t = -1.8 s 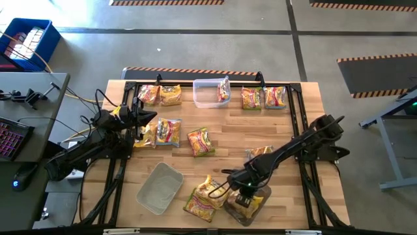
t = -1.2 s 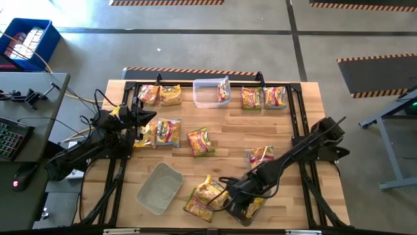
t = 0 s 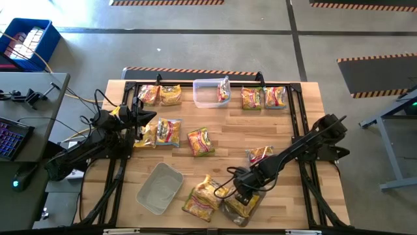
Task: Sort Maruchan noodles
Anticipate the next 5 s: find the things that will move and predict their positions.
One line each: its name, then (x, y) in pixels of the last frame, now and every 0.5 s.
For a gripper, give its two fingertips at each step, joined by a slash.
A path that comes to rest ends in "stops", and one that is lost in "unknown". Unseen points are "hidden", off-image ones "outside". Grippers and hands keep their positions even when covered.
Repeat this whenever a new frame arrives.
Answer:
dark translucent plastic bin: (244, 202) (239, 204) (238, 203) (237, 203) (241, 198) (245, 193) (247, 191) stops
robot's left gripper: (157, 113)/(157, 113) (157, 113)/(157, 113) (157, 113)/(157, 114) (157, 117)/(157, 117) (157, 117)/(157, 117) (164, 123)/(164, 123) (173, 133)/(173, 133) (185, 162)/(185, 162) (214, 197)/(214, 197) (229, 214)/(229, 214) (233, 206)/(233, 206)
robot's right gripper: (243, 196)/(247, 190) (239, 195)/(239, 195) (230, 201)/(230, 201) (241, 189)/(241, 189) (256, 183)/(256, 183) (266, 177)/(266, 177) (252, 179)/(252, 179) (253, 178)/(253, 177) (257, 176)/(257, 176) (253, 180)/(253, 180) (258, 178)/(258, 178)

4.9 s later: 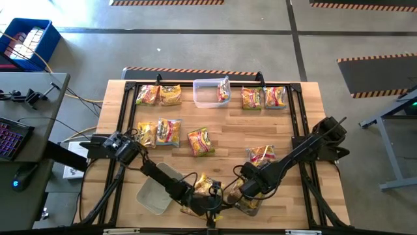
blue-edged noodle packet: (261, 157) (262, 156) (264, 155) (265, 154) (268, 151) stops
robot's left gripper: (233, 207)/(233, 207) (234, 202)/(234, 202) (233, 202)/(233, 203) (234, 199)/(234, 199) (234, 198)/(234, 199) (230, 199)/(230, 199) (221, 201)/(221, 201) (205, 177)/(205, 177) (199, 148)/(199, 148) (198, 133)/(198, 133) (198, 131)/(198, 132)
robot's right gripper: (254, 180)/(254, 180) (248, 187)/(248, 187) (242, 190)/(242, 190) (238, 200)/(238, 200) (239, 201)/(239, 201) (239, 197)/(239, 196) (239, 184)/(240, 182) (223, 172)/(223, 172) (218, 143)/(218, 143) (219, 124)/(219, 124) (220, 117)/(220, 117)

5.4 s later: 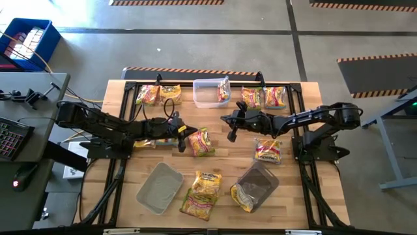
robot's left gripper: (198, 130)/(198, 130) (198, 131)/(198, 131) (197, 132)/(197, 132) (194, 132)/(194, 132) (182, 127)/(183, 129) (169, 125)/(172, 129) (158, 122)/(160, 127) (152, 109)/(155, 112) (150, 108)/(154, 113) (155, 113)/(157, 116) (173, 123)/(174, 126)

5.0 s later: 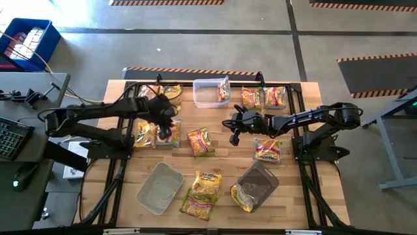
pink and green noodle packet: (148, 95) (148, 95) hidden hidden hidden hidden hidden hidden hidden (192, 115) (195, 118)
robot's left gripper: (173, 123)/(174, 126) (188, 142)/(188, 145) (171, 117)/(173, 120) (148, 99)/(153, 103) (148, 99)/(152, 103) (151, 100)/(155, 103) (150, 102)/(150, 102) (156, 103)/(156, 103) (174, 101)/(174, 101) (187, 116)/(187, 116) (192, 119)/(192, 119)
robot's right gripper: (223, 124)/(223, 124) (223, 124)/(223, 124) (223, 124)/(223, 124) (223, 124)/(223, 124) (223, 124)/(223, 124) (223, 124)/(223, 124) (223, 124)/(223, 124) (223, 125)/(223, 125) (217, 130)/(218, 125) (205, 121)/(205, 109) (199, 125)/(198, 113)

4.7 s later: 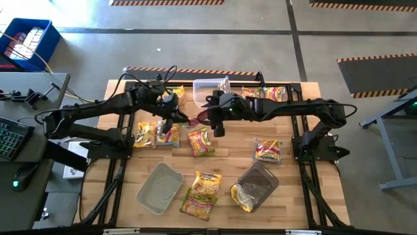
pink and green noodle packet: (195, 121) (195, 117) (196, 112) (198, 110) (198, 110) (203, 111) (212, 120) (213, 122) (214, 121) stops
robot's left gripper: (190, 120)/(190, 120) (192, 118)/(192, 118) (194, 111)/(194, 111) (195, 110)/(195, 111) (186, 104)/(186, 111) (179, 113)/(179, 121) (199, 114)/(199, 125) (208, 120)/(207, 131) (205, 120)/(204, 131) (207, 115)/(207, 127) (204, 120)/(203, 131)
robot's right gripper: (202, 121)/(202, 108) (200, 126)/(198, 114) (198, 120)/(197, 107) (197, 117)/(197, 107) (202, 114)/(202, 109) (207, 115)/(206, 110) (211, 123)/(210, 118) (212, 125)/(211, 119) (213, 121)/(212, 116) stops

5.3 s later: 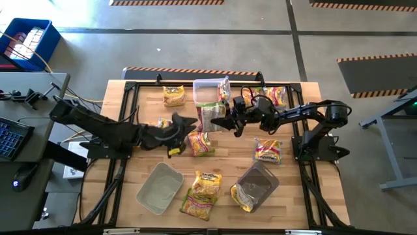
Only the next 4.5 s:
pink and green noodle packet: (212, 117) (211, 120) (209, 123) (206, 125) (205, 125) (205, 124) (204, 124) (203, 125) (202, 125) (201, 127)
robot's left gripper: (198, 120)/(196, 126) (200, 130)/(197, 129) (203, 131)/(200, 129) (204, 134)/(202, 131) (202, 131)/(200, 130) (200, 128)/(199, 129) (202, 128)/(201, 129) (203, 127)/(202, 127) (199, 128)/(199, 128) (197, 130)/(197, 130)
robot's right gripper: (212, 120)/(210, 116) (211, 119)/(209, 117) (209, 126)/(207, 124) (204, 127)/(203, 126) (204, 126)/(203, 124) (204, 127)/(203, 125) (204, 128)/(203, 126) (204, 129)/(203, 127) (207, 127)/(205, 124) (222, 110)/(223, 105)

